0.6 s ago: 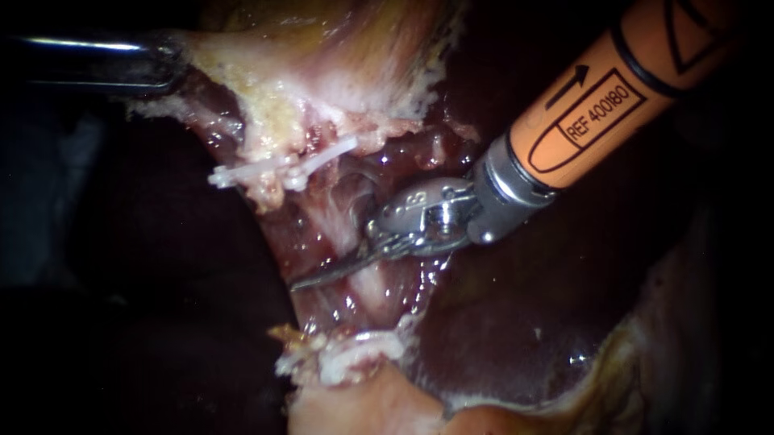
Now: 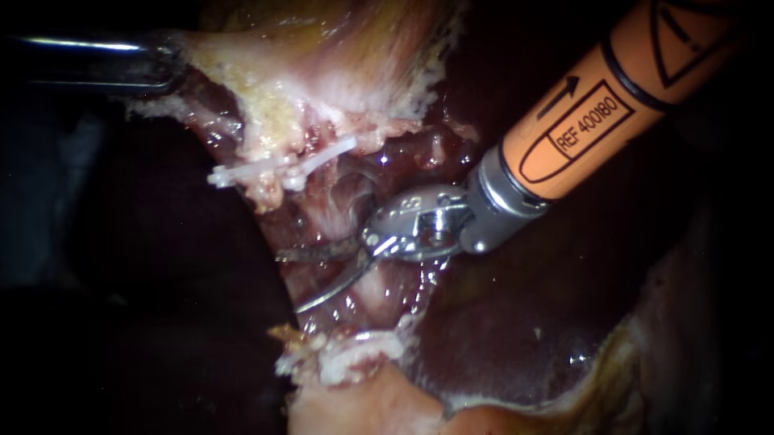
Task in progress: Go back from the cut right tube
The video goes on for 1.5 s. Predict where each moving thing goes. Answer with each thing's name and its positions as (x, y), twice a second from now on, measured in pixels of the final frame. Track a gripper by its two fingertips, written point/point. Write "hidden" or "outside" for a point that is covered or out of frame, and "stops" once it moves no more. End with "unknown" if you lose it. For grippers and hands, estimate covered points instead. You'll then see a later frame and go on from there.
gallbladder with clipped tubes: (308, 82) (308, 82) (320, 84) (335, 87)
left gripper: (193, 51)/(186, 80) (193, 51)/(186, 80) (211, 55)/(203, 84) (232, 60)/(225, 88)
right gripper: (276, 257)/(296, 312) (375, 239)/(383, 309) (425, 226)/(430, 298) (463, 215)/(468, 286)

